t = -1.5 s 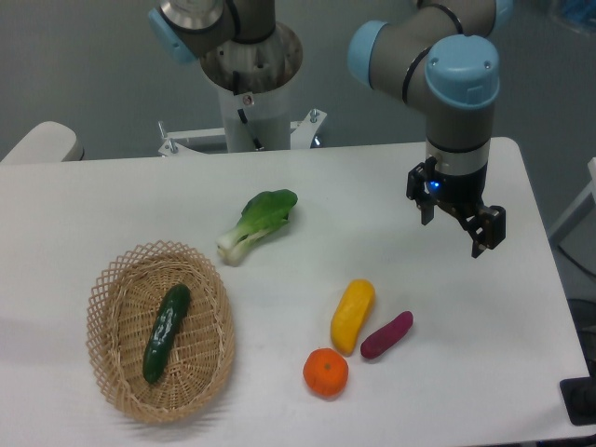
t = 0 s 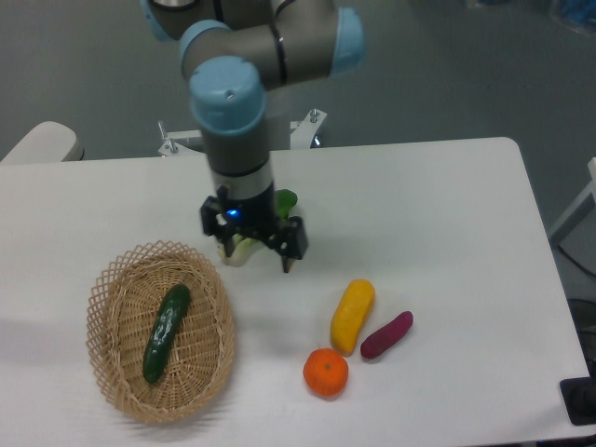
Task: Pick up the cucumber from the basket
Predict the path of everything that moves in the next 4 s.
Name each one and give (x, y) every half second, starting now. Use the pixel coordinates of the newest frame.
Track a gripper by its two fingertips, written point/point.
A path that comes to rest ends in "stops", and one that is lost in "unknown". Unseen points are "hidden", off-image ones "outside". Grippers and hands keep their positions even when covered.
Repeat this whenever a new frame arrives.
dark green cucumber: (165, 333) (165, 333) (165, 333) (165, 334) (163, 335) (205, 339) (294, 322) (379, 290) (406, 278)
gripper: (284, 266)/(231, 253) (218, 301)/(164, 296) (193, 326)/(144, 315) (188, 329)/(140, 318) (168, 330)/(160, 327) (172, 340)/(163, 337) (307, 309)/(297, 306) (404, 277)/(394, 272) (426, 267)/(416, 262)

